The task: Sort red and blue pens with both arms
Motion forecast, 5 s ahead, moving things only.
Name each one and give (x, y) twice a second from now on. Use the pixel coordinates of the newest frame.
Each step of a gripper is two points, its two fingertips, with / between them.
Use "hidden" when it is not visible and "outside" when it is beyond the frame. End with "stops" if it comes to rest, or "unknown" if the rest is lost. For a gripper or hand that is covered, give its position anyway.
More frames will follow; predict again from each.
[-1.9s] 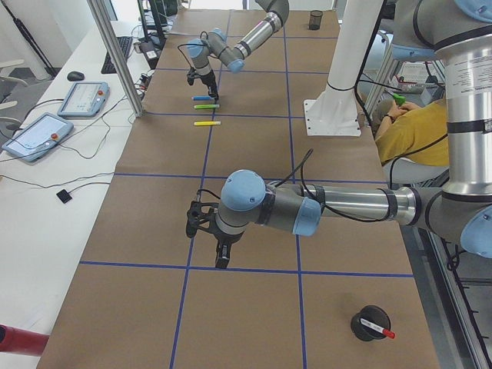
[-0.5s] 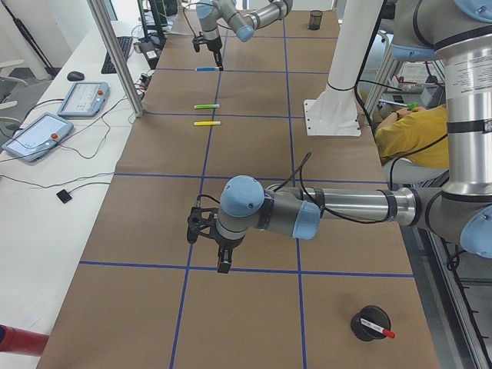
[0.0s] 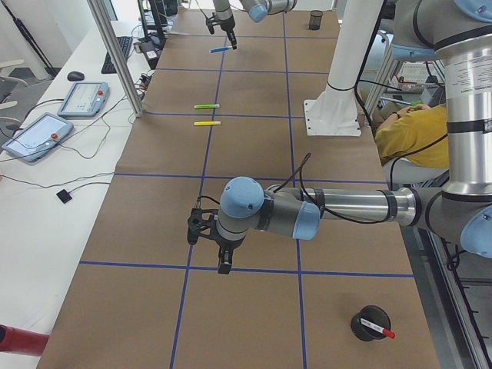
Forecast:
blue pen: (221, 49) (236, 35) (250, 22) (263, 10) hidden hidden hidden hidden hidden hidden hidden
robot's right gripper: (236, 50)/(235, 49) (248, 34)/(247, 32) (261, 23)/(260, 21) (275, 9)/(273, 8) (282, 3)/(280, 2) outside outside outside outside outside outside

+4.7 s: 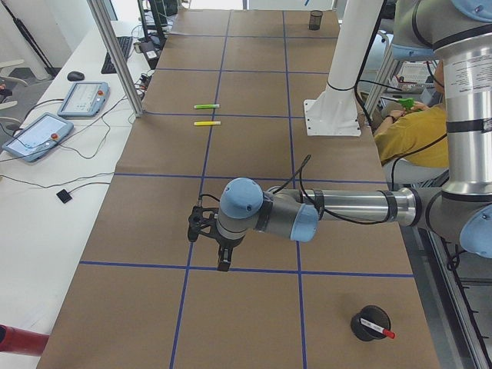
blue pen: hidden hidden (315, 3) (318, 4) (319, 4) (319, 4) (319, 5) (317, 11) (316, 16) stops
robot's right gripper: outside outside outside outside outside outside outside outside outside (317, 7)/(309, 3) (293, 2)/outside

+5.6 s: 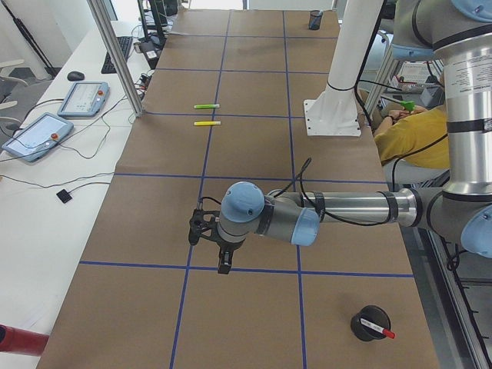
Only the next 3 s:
robot's left gripper: (222, 266)/(226, 237) (221, 267)/(225, 238) (219, 268)/(224, 239) (219, 274)/(223, 245) (221, 274)/(223, 245) (221, 279)/(223, 249) (218, 276)/(221, 247)
robot's right gripper: outside (240, 7)/outside (232, 15)/(230, 8) (245, 17)/(243, 10) (252, 16)/(250, 9) stops

